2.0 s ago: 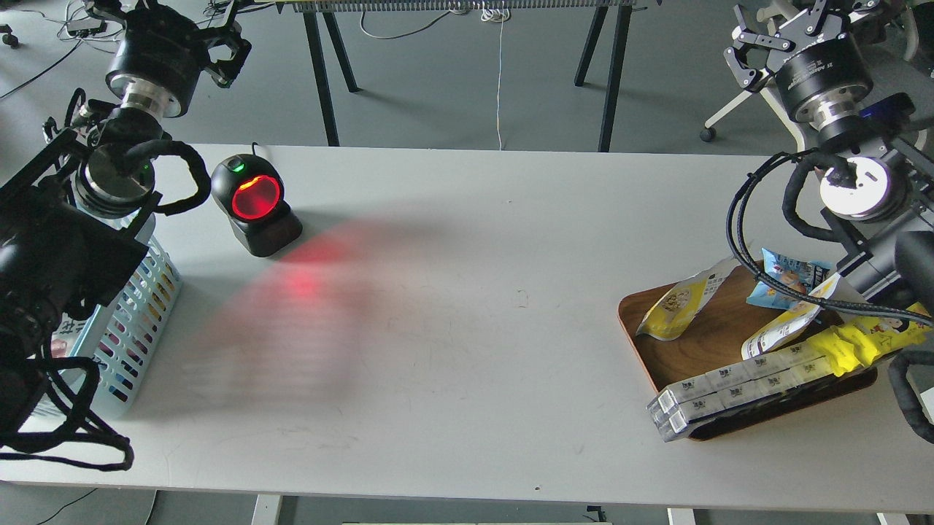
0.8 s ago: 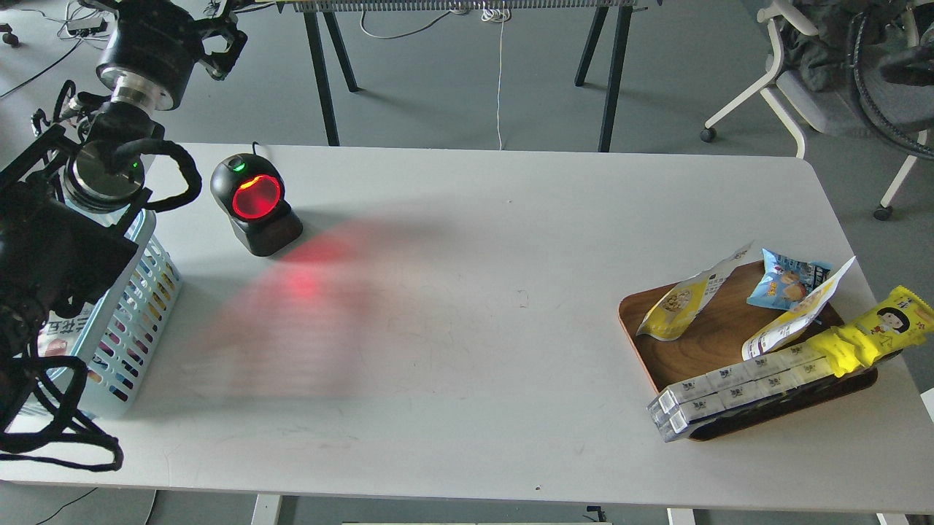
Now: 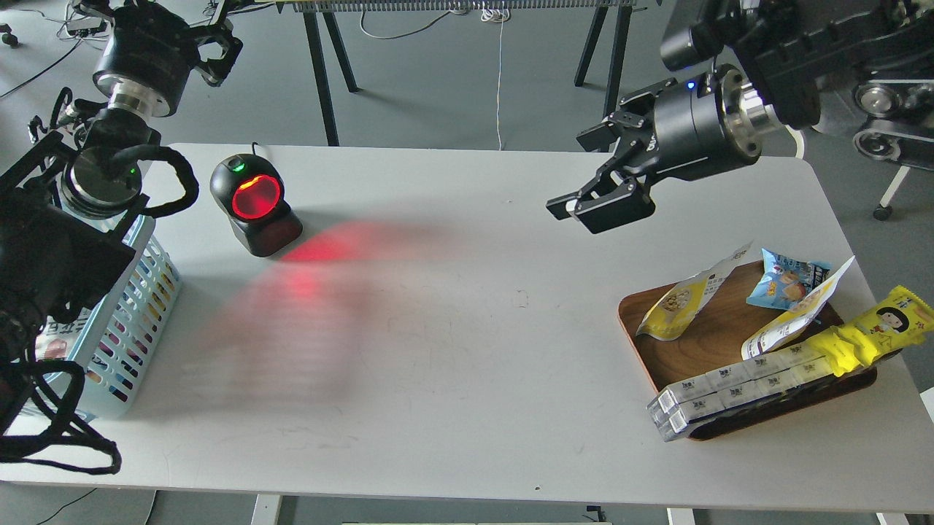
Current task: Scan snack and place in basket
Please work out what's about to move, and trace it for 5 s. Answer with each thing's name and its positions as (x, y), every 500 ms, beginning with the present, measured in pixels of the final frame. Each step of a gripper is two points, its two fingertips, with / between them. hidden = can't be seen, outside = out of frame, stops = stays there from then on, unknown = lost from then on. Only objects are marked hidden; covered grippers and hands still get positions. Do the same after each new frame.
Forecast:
yellow and white snack pouch: (689, 299) (689, 299) (689, 299) (689, 299) (692, 302) (610, 230) (506, 252) (469, 285) (455, 296) (449, 307) (448, 309)
robot's left gripper: outside/(238, 15) outside/(236, 22) outside/(245, 31) outside/(242, 33) outside/(241, 34) outside/(237, 33) outside/(233, 32) outside/(232, 32) outside/(234, 33) outside/(232, 32) outside/(215, 29)
robot's right gripper: (538, 199)/(570, 142) (641, 269)/(661, 204) (694, 287)/(713, 238) (690, 290)/(696, 273) (687, 277)/(687, 277) (654, 206)/(654, 206) (501, 225)/(501, 225) (462, 262)/(462, 262) (439, 271)/(439, 269) (441, 288)/(444, 253) (463, 250)/(477, 195)

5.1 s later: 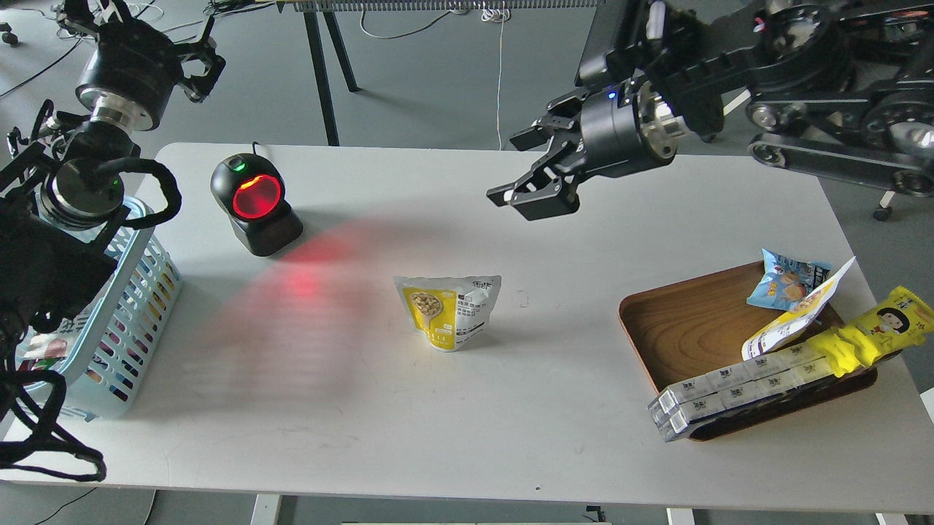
yellow and white snack pouch: (448, 309) (448, 309) (448, 309) (448, 309) (448, 309) (448, 309) (451, 311) (451, 311) (451, 311) (432, 289) (370, 220)
robot's left gripper: outside/(218, 32) outside/(229, 20) outside (338, 56)/(305, 76) (436, 228)/(409, 161) (468, 336)/(458, 285) (458, 337)/(448, 285) (459, 299)/(445, 247) (459, 297)/(450, 274) (448, 282)/(448, 281) (393, 197)/(392, 197)
robot's right gripper: (484, 212)/(504, 160) (605, 63)/(643, 68) outside/(695, 41) outside/(798, 12) (881, 17)/(800, 55) (891, 5)/(807, 43) outside/(791, 26) outside/(799, 25) outside/(809, 22) outside/(812, 23) outside/(822, 21)

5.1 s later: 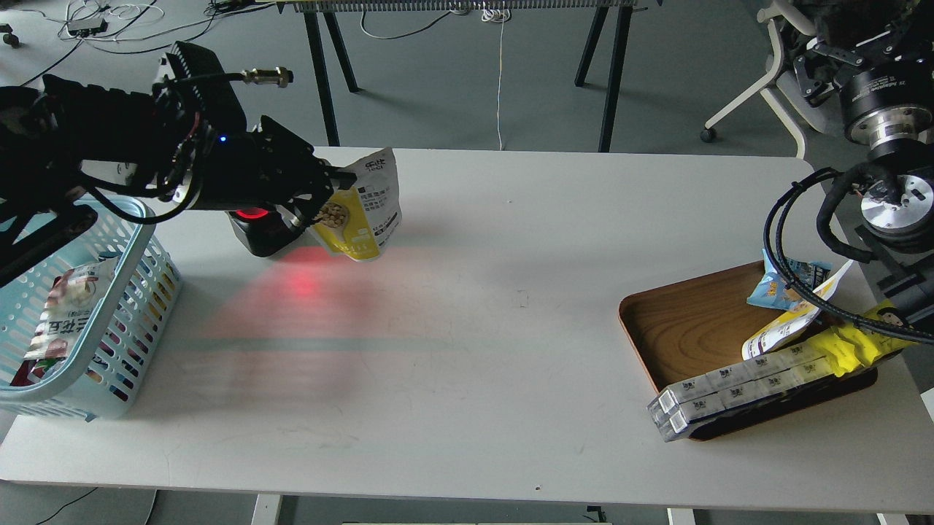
yellow and white snack pouch: (356, 204) (313, 214) (315, 216) (321, 224) (325, 231) (321, 228) (307, 209) (304, 189) (319, 197) (329, 219) (323, 211)
robot's left gripper: (356, 181)/(356, 181) (302, 184)/(302, 184) (304, 187)/(303, 187) (316, 199)/(315, 199) (314, 199)/(314, 198) (310, 201)/(310, 200) (285, 180)/(284, 179) (287, 144)/(286, 143) (312, 166)/(311, 165) (322, 199)/(321, 198) (305, 168)/(304, 166)
robot's right gripper: outside/(822, 20) outside/(834, 15) outside/(841, 12) outside/(841, 10) outside/(841, 10) outside/(847, 8) outside/(852, 8) outside/(853, 7) outside/(855, 9) outside/(871, 12) outside/(874, 10)

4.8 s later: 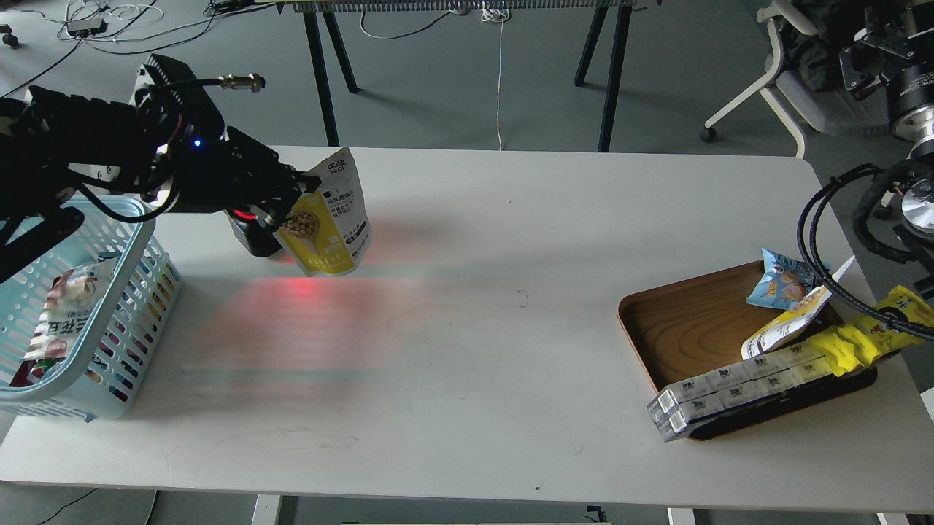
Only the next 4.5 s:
yellow and white snack pouch: (321, 216) (323, 203) (306, 194) (276, 182) (218, 161) (25, 141) (26, 275) (25, 345) stops
robot's left gripper: (314, 187)/(313, 186) (308, 170)/(307, 168) (300, 162)/(299, 162) (273, 155)/(272, 155) (202, 119)/(201, 118) outside outside outside (120, 10)/(78, 14) outside
robot's right gripper: outside/(873, 10) outside/(889, 8) outside/(891, 9) outside/(889, 8) outside/(889, 9) outside/(880, 9) outside/(875, 10) outside/(873, 10) outside outside

